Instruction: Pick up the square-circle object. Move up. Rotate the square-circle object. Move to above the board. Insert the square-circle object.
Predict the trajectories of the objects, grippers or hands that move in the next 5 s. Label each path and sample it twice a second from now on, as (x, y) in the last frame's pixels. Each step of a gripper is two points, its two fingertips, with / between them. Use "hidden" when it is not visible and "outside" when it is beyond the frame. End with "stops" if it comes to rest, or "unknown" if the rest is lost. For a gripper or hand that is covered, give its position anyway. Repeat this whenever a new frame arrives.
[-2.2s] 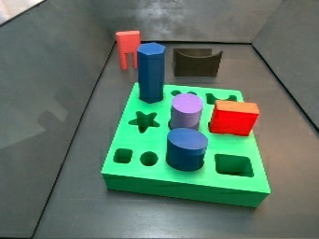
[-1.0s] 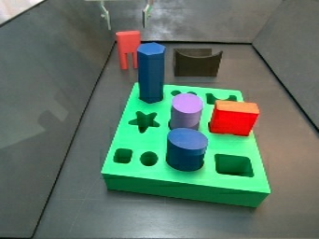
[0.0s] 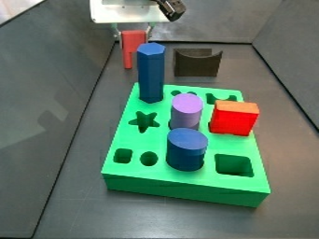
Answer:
red two-legged square-circle peg: (134, 47) (132, 48) (131, 48) (130, 36) (135, 20) (138, 6) (139, 3) stops
gripper: (143, 47)/(127, 48) (140, 47)/(127, 48) (139, 48)/(126, 48) (139, 36)/(125, 37) (143, 20)/(128, 21) outside outside outside outside outside outside

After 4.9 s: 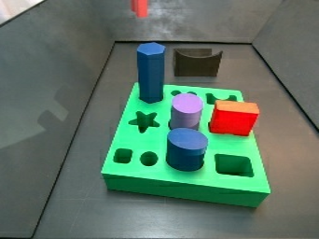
red two-legged square-circle peg: (140, 2) (138, 2) (138, 2) (138, 2) (138, 2) (139, 2) (139, 6) (139, 16) (140, 35) (141, 53) (141, 53)
gripper: outside outside outside outside outside outside outside (133, 12)/(148, 12) (134, 37)/(148, 37) (130, 53)/(155, 53) (127, 39)/(158, 39)

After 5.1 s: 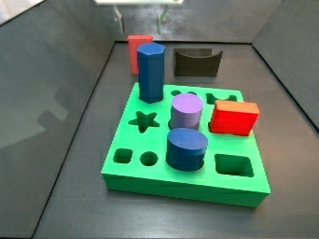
gripper: (126, 33)/(158, 33) (125, 27)/(157, 25) (126, 29)/(155, 24) (130, 31)/(152, 22) (135, 32)/(147, 22) (140, 32)/(142, 21) (146, 32)/(137, 22) (151, 31)/(132, 23) (155, 29)/(128, 24) (157, 28)/(126, 25) (157, 29)/(125, 29)

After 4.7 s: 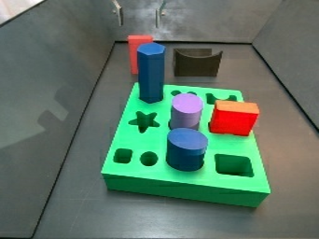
red two-legged square-circle peg: (141, 53) (141, 53) (140, 53) (139, 39) (137, 24) (135, 8) hidden hidden hidden hidden hidden
gripper: (157, 27)/(125, 26) (156, 36)/(125, 36) (150, 53)/(133, 53) (147, 40)/(133, 39) (146, 18)/(131, 17) outside outside outside outside outside outside

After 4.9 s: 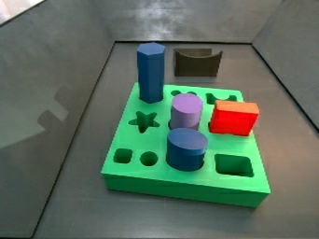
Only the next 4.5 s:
red two-legged square-circle peg: hidden (131, 6) (127, 25) (123, 55) (124, 82) (128, 103) (131, 115) (129, 125) (130, 129) (133, 134)
gripper: outside outside (148, 23)/(115, 23) (141, 67)/(109, 66) (141, 90)/(110, 89) (149, 109)/(119, 107) (147, 119)/(119, 117) (148, 129)/(120, 128) (144, 132)/(116, 130) (152, 137)/(126, 134)

